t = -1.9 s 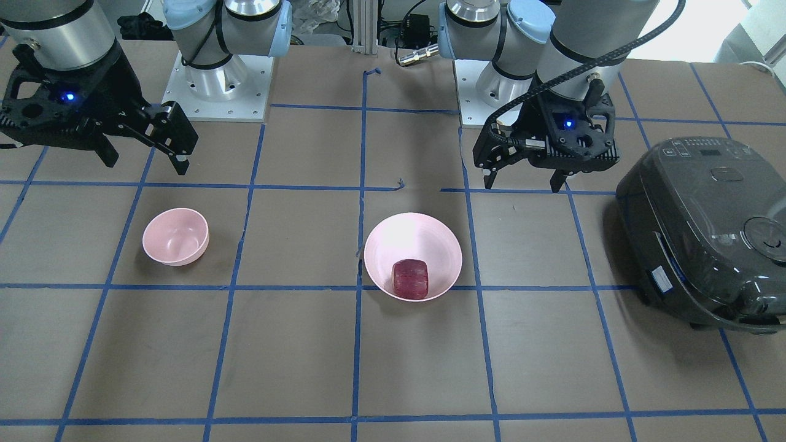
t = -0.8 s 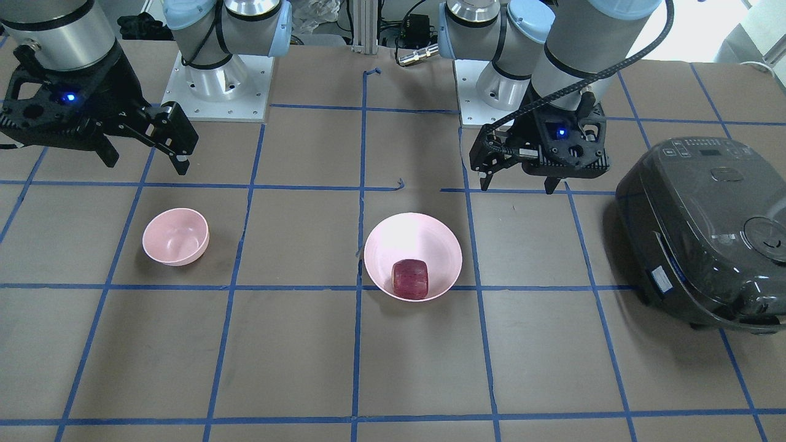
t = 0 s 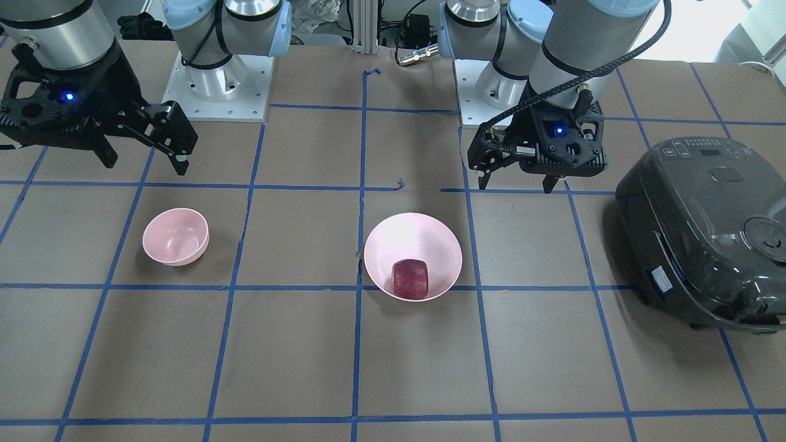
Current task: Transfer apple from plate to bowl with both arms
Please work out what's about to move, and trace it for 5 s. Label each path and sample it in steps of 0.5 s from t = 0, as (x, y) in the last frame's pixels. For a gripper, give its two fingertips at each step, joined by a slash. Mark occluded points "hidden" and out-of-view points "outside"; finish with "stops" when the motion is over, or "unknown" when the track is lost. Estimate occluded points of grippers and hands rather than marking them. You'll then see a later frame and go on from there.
robot's left gripper: (542, 189)/(484, 187) (540, 191)/(482, 188) (533, 195)/(476, 192) (482, 237)/(428, 234) (445, 278)/(398, 277) (427, 284)/(383, 283) (430, 285)/(387, 283) (425, 285)/(392, 284) (430, 286)/(396, 284) (439, 283)/(403, 280) (441, 276)/(405, 273)
robot's right gripper: (182, 170)/(116, 163) (182, 170)/(115, 164) (181, 169)/(115, 163) (181, 169)/(115, 163) (181, 169)/(115, 163) (182, 169)/(116, 163) (189, 171)/(124, 168) (215, 203)/(164, 204) (229, 225)/(187, 226) (227, 228)/(200, 229) (202, 232)/(200, 232)

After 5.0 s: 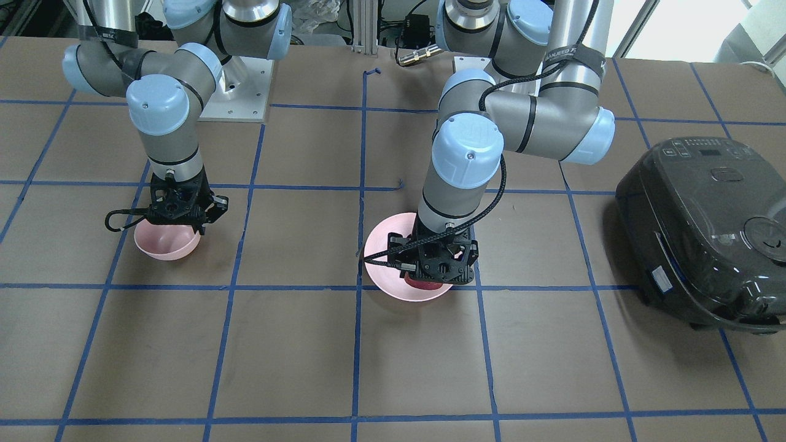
dark red apple: (424, 273) (425, 271) (425, 269) (426, 266) (410, 252) (394, 237) (360, 235) (320, 238) (293, 243) (283, 247) (283, 248)
small pink bowl: (167, 233) (205, 236) (243, 239) (280, 242) stops
robot's left gripper: (441, 277)/(405, 274) (443, 271)/(406, 268) (443, 270)/(405, 267) (444, 270)/(406, 267) (443, 269)/(405, 267) (419, 246)/(381, 242) (367, 230)/(329, 226) (332, 242)/(295, 239) (302, 250)/(265, 249) stops
robot's right gripper: (202, 232)/(200, 232) (218, 236)/(216, 236) (290, 240)/(288, 240) (314, 237)/(312, 237) (318, 241)/(295, 243) (282, 228)/(226, 227) (227, 171)/(161, 167) (201, 152)/(132, 146) (212, 152)/(145, 147) (215, 154)/(148, 150) (222, 156)/(156, 153)

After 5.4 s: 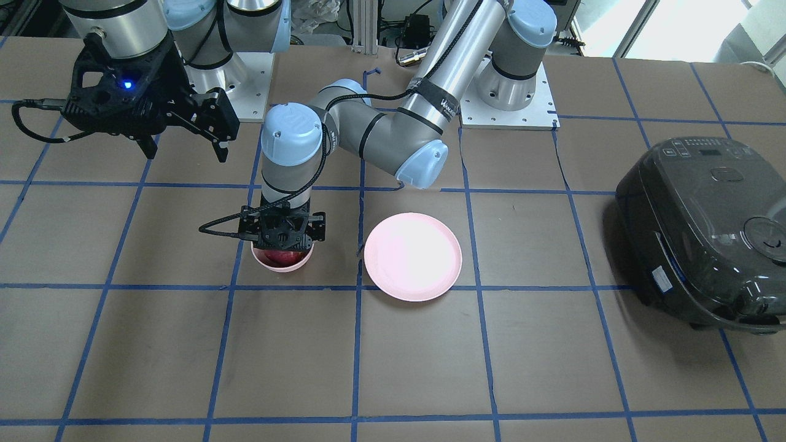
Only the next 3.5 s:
robot's left gripper: (303, 249)/(258, 247) (322, 245)/(272, 238) (399, 239)/(351, 228) (472, 218)/(420, 207) (529, 200)/(470, 193) (561, 189)/(502, 188) stops

